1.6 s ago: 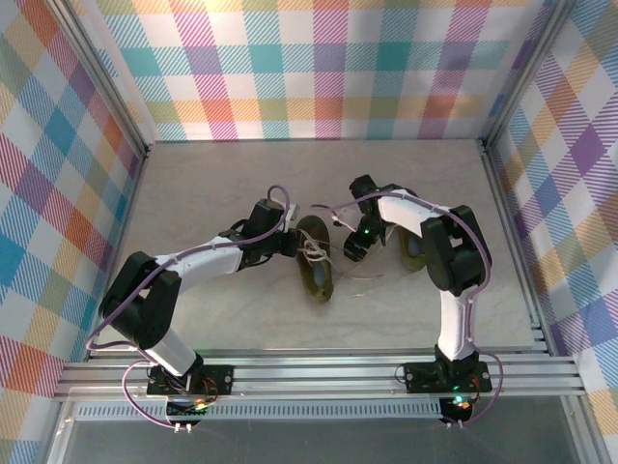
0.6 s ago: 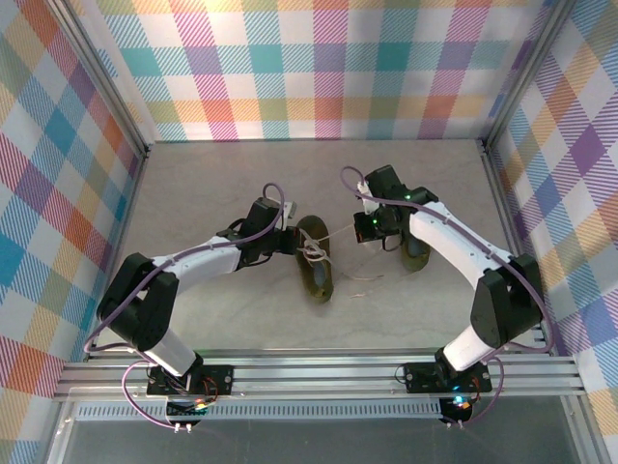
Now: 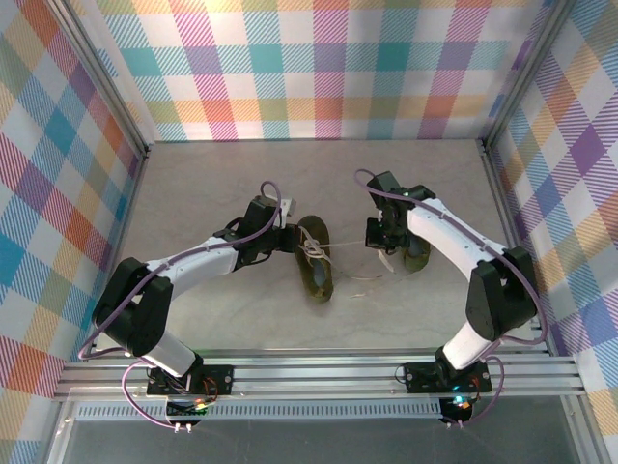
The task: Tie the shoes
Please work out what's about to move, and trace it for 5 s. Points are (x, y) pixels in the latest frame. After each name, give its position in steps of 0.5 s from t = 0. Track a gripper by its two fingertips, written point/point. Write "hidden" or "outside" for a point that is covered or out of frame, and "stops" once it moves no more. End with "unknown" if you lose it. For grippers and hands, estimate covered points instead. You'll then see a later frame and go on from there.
cream shoelace: (331, 252) (325, 255) (319, 258) (309, 262) (310, 269) stops
robot's right gripper: (379, 246)/(379, 246) (396, 246)/(396, 246) (320, 267)/(320, 267) (275, 272)/(277, 272) (306, 255)/(317, 255) (316, 253)/(327, 255) (321, 251)/(330, 253) (316, 249)/(329, 251) (325, 250)/(331, 252) (319, 247)/(322, 248) (313, 251)/(317, 252)

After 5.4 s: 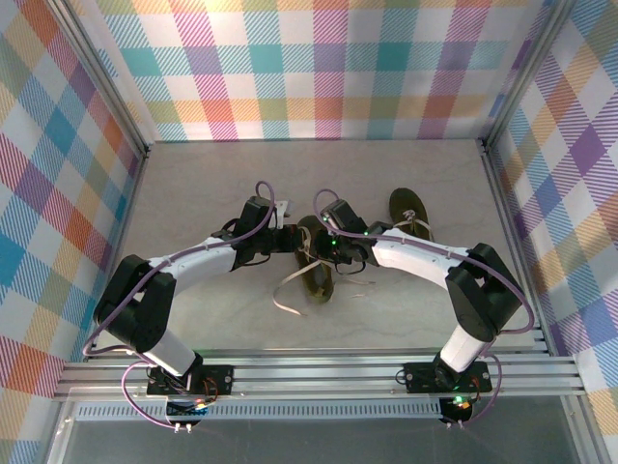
robot's right gripper: (313, 250)/(320, 252) (316, 252)/(322, 254) (311, 251)/(317, 253) (314, 252)/(314, 252) (321, 250)/(321, 250) (328, 250)/(329, 250) (321, 249)/(328, 250) (332, 253)/(336, 253) (328, 251)/(334, 252) (321, 254)/(328, 255) (317, 251)/(324, 253)

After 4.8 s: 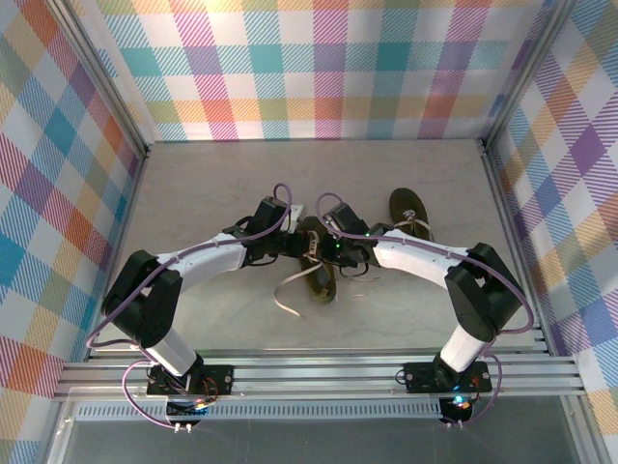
robot's right gripper: (320, 254)/(327, 256) (319, 252)/(322, 253) (326, 254)/(326, 254) (332, 259)/(335, 259) (332, 259)/(336, 259) (338, 257)/(340, 257) (329, 252)/(335, 252) (317, 259)/(322, 256) stops

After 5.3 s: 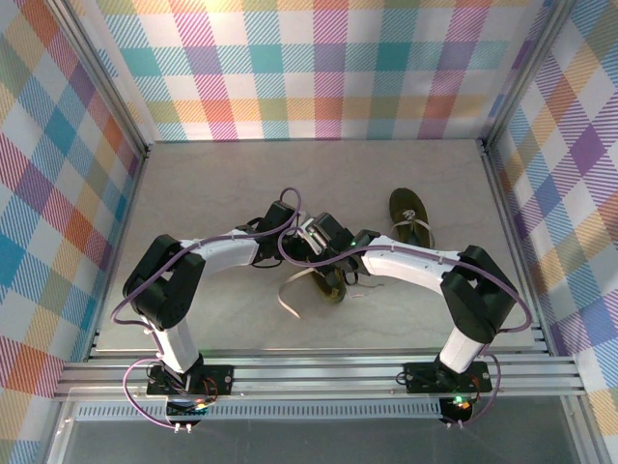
robot's right gripper: (315, 260)/(322, 253) (315, 260)/(323, 253) (319, 261)/(326, 253) (323, 257)/(324, 257) (324, 257)/(324, 257) (324, 262)/(324, 262) (322, 262)/(324, 260) (321, 263)/(321, 263) (321, 268)/(322, 267) (323, 266)/(324, 265) (321, 270)/(330, 263)

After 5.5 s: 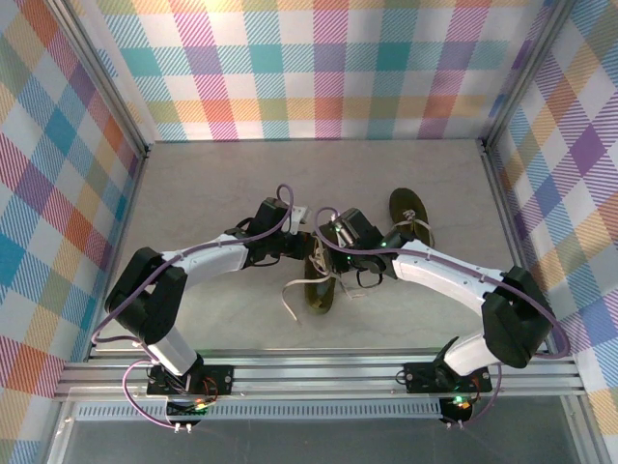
robot's left gripper: (315, 246)/(315, 246) (313, 244)/(313, 244) (301, 238)/(301, 238) stops
robot's right gripper: (328, 259)/(338, 256) (332, 264)/(341, 263) (331, 267)/(345, 266) (326, 265)/(332, 266) (318, 268)/(327, 270) (315, 262)/(326, 265) (317, 264)/(324, 266) (315, 262)/(321, 264) (316, 263)/(322, 264) (312, 263)/(320, 265) (311, 264)/(321, 265)

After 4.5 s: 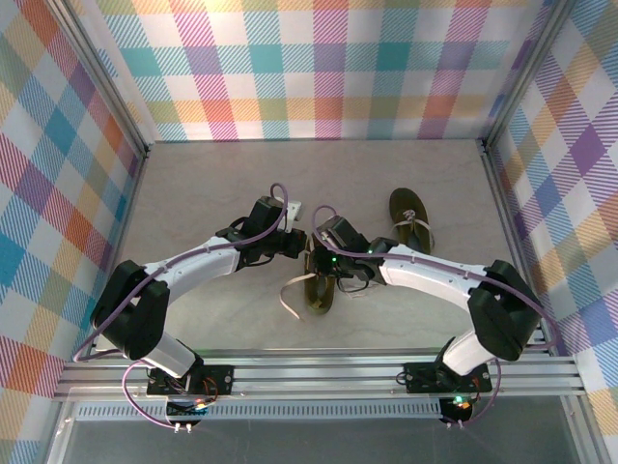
robot's right gripper: (312, 263)/(320, 264) (311, 264)/(321, 265) (315, 264)/(319, 265) (315, 261)/(318, 262) (322, 267)/(325, 267) (331, 272)/(335, 272) (325, 266)/(331, 267) (321, 265)/(330, 267) (318, 261)/(327, 263) (316, 267)/(323, 268) (319, 266)/(321, 266)

